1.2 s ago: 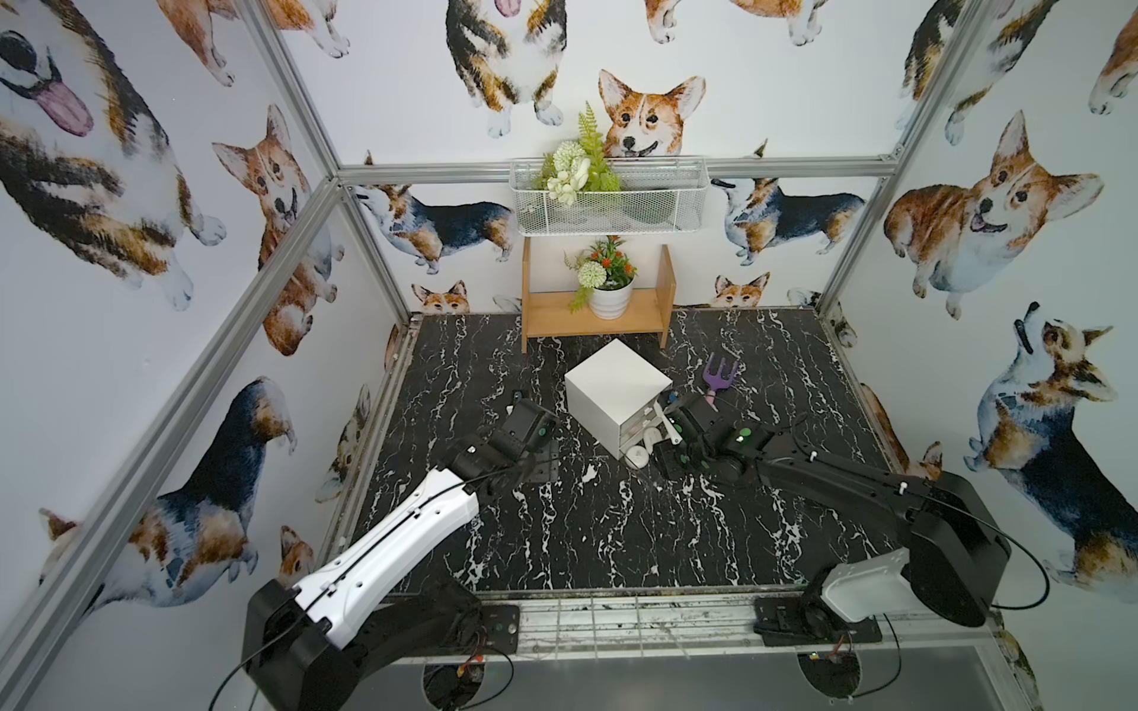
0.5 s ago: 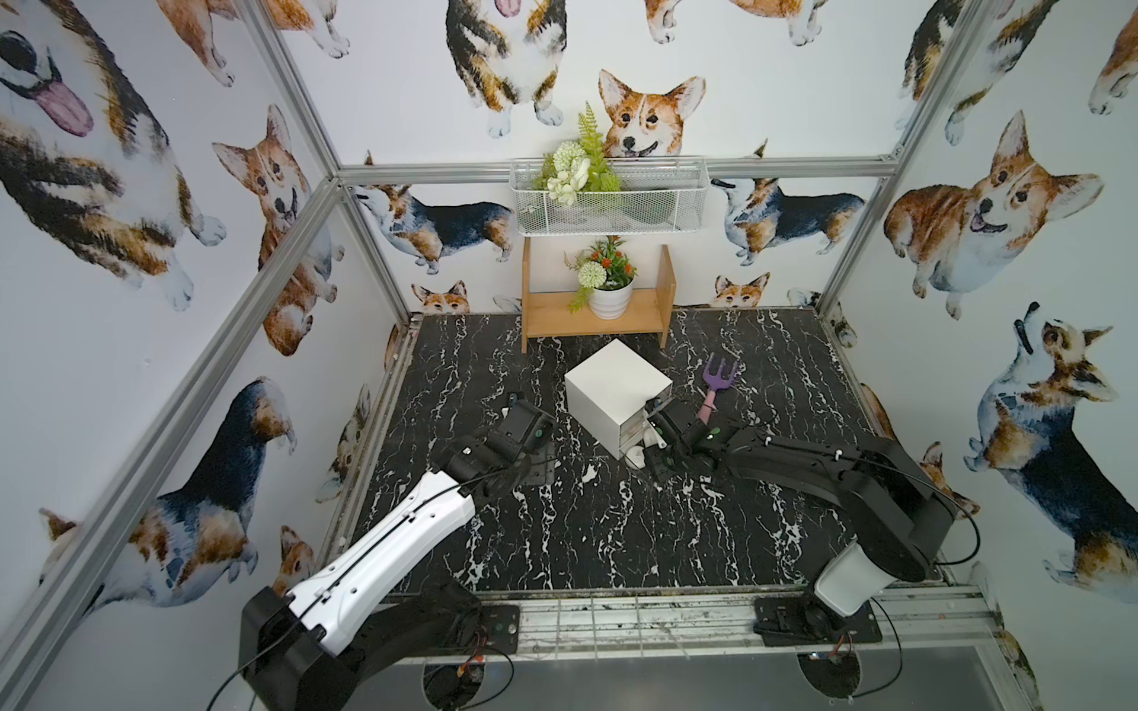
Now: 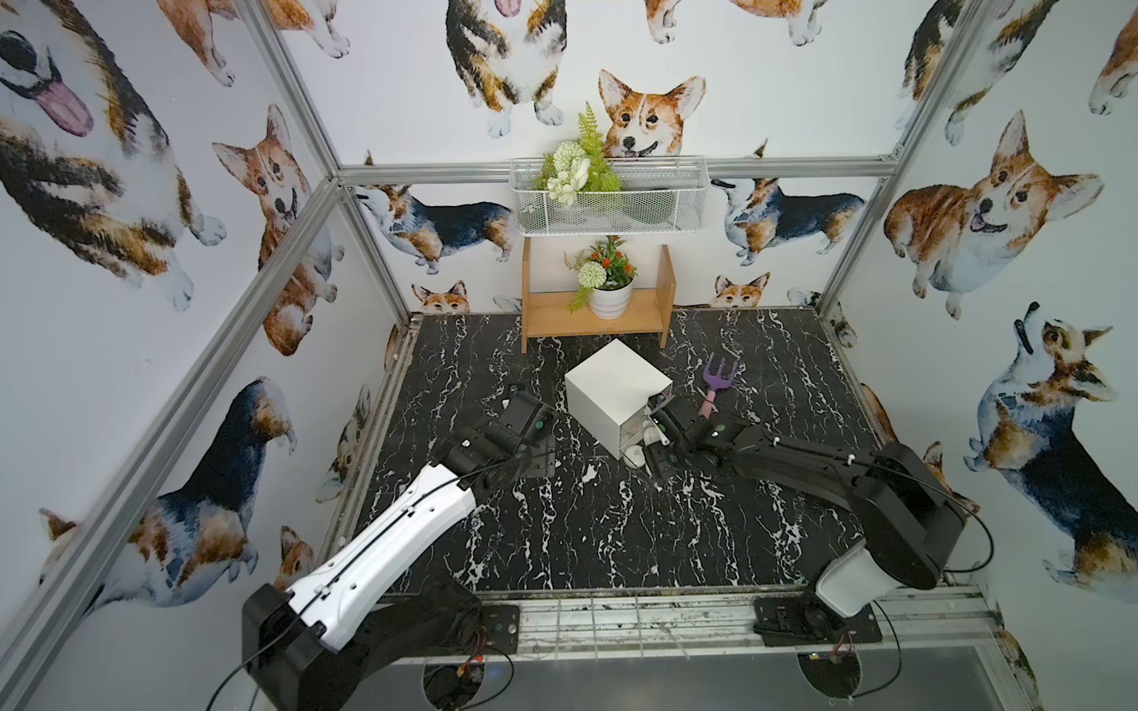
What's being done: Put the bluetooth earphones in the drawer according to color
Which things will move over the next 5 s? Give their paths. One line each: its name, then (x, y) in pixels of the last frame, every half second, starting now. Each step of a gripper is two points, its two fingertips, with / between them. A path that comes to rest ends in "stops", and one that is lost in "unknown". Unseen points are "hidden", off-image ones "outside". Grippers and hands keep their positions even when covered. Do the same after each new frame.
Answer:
clear plastic drawer: (654, 450) (654, 450) (654, 450) (654, 450) (653, 448) (643, 438) (629, 427) (623, 422) stops
white round earphone case: hidden (676, 441) (676, 441) (676, 441) (674, 439) (664, 429) (653, 419) hidden hidden hidden hidden
white round earphone case: hidden (656, 466) (656, 466) (656, 466) (654, 464) (644, 454) (633, 444) hidden hidden hidden hidden
left gripper: (551, 473)/(553, 453) (592, 370)/(594, 350) (606, 376)/(612, 356) (606, 393)/(613, 374) (611, 392)/(618, 373) (631, 383)/(638, 364) (637, 381)/(644, 362) (636, 384)/(643, 365) (635, 385)/(642, 366) (628, 388)/(635, 367) (536, 411)/(567, 389)
right gripper: (658, 478)/(645, 455) (708, 480)/(704, 459) (702, 487)/(701, 472) (702, 484)/(701, 471) (686, 464)/(688, 454) (674, 449)/(677, 441) (656, 440)/(661, 433) (654, 432)/(659, 425) (661, 423)/(665, 415) (692, 411)/(698, 398) (746, 437)/(775, 423)

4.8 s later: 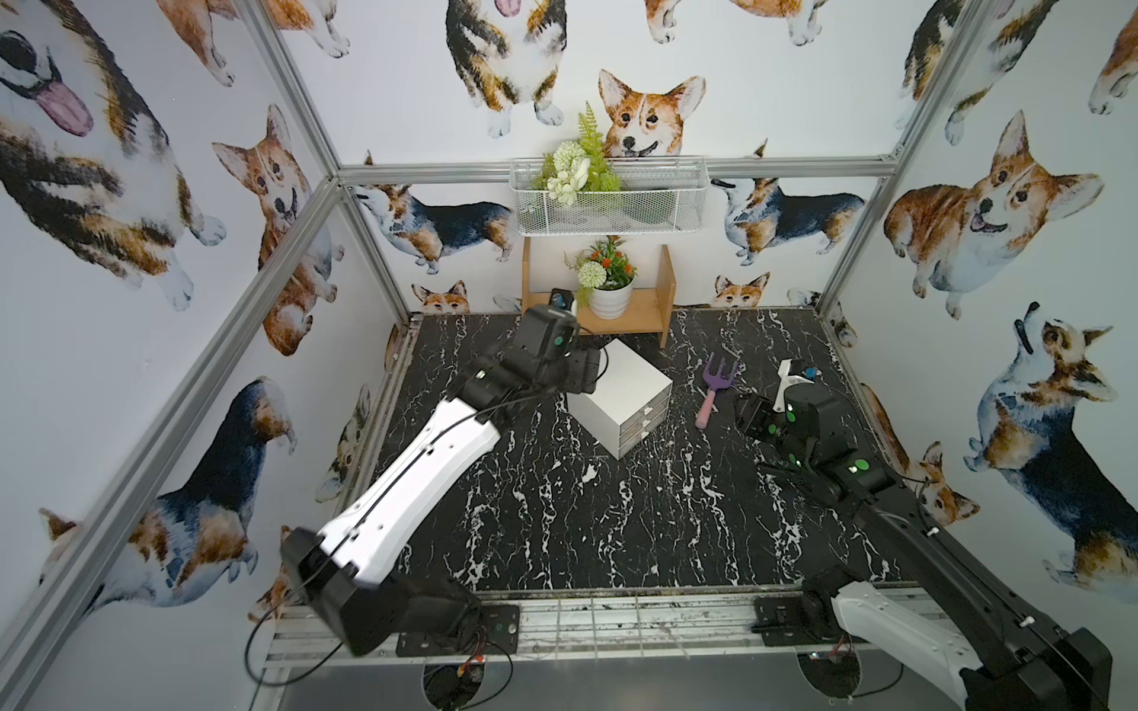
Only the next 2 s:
left gripper: (594, 389)/(599, 363) (421, 455)/(503, 441) (423, 453)/(493, 434) (436, 448)/(503, 432) (441, 444)/(509, 432)
right gripper: (738, 423)/(745, 398) (763, 464)/(836, 473) (768, 453)/(836, 466) (759, 437)/(830, 448) (759, 437)/(830, 448)

